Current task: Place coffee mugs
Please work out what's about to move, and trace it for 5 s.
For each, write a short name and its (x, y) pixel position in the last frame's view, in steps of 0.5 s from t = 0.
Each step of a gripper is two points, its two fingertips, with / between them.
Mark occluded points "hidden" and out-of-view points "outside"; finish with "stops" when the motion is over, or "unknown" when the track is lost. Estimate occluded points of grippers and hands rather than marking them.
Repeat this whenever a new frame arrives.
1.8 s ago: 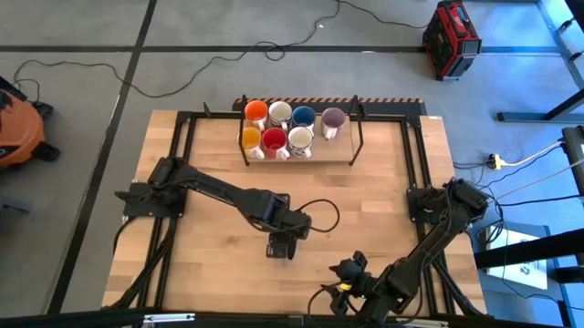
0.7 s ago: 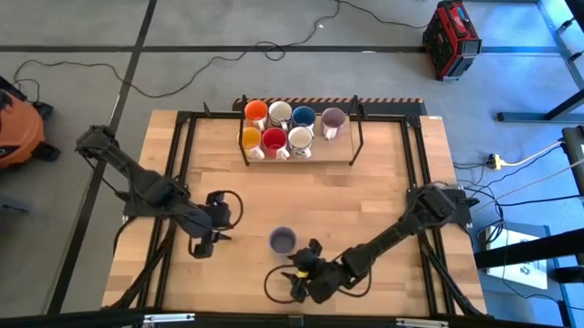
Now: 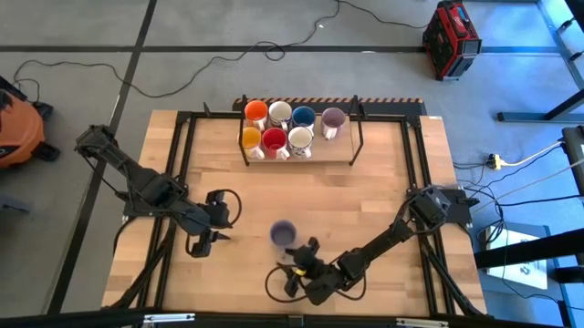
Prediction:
lavender-gray mug: (284, 235) (288, 227) (288, 227) (287, 229) (287, 230) (287, 230) (287, 230) (296, 223) (317, 197) (333, 163) (337, 149)
robot's left gripper: (232, 229)/(230, 238) (233, 227)/(231, 237) (233, 226)/(232, 236) (233, 226)/(231, 236) (233, 226)/(231, 236) (233, 227)/(231, 236) (234, 225)/(232, 235) (232, 226)/(230, 235) (226, 219)/(223, 228) (229, 212)/(226, 221) (231, 207)/(229, 217)
robot's right gripper: (276, 263)/(283, 252) (286, 251)/(288, 248) (287, 250)/(288, 249) (293, 251)/(293, 250) (291, 259)/(296, 250) (290, 247)/(298, 239) (294, 244)/(295, 243) (298, 242)/(299, 241) (323, 215)/(324, 214) (333, 174)/(335, 173) (335, 163)/(336, 163)

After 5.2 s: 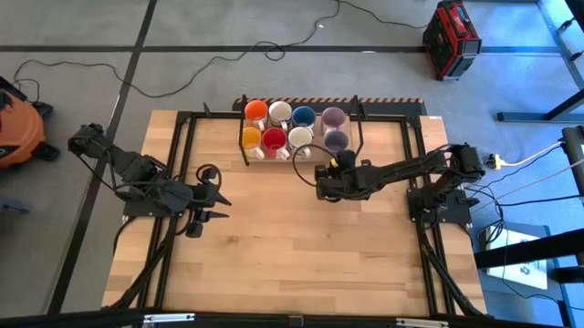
robot's left gripper: (231, 206)/(229, 216) (232, 206)/(229, 216) (231, 206)/(229, 216) (230, 206)/(228, 216) (230, 207)/(228, 217) (239, 207)/(237, 214) (248, 181)/(248, 181) (250, 162)/(250, 164) (247, 166)/(247, 168) (237, 170)/(237, 172) (229, 172)/(228, 174)
robot's right gripper: (335, 158)/(336, 158) (335, 154)/(337, 154) (330, 157)/(339, 157) (324, 159)/(334, 156) (324, 158)/(333, 155) (325, 165)/(332, 158) (338, 169)/(338, 168) (360, 169)/(360, 168) (370, 177)/(370, 177) stops

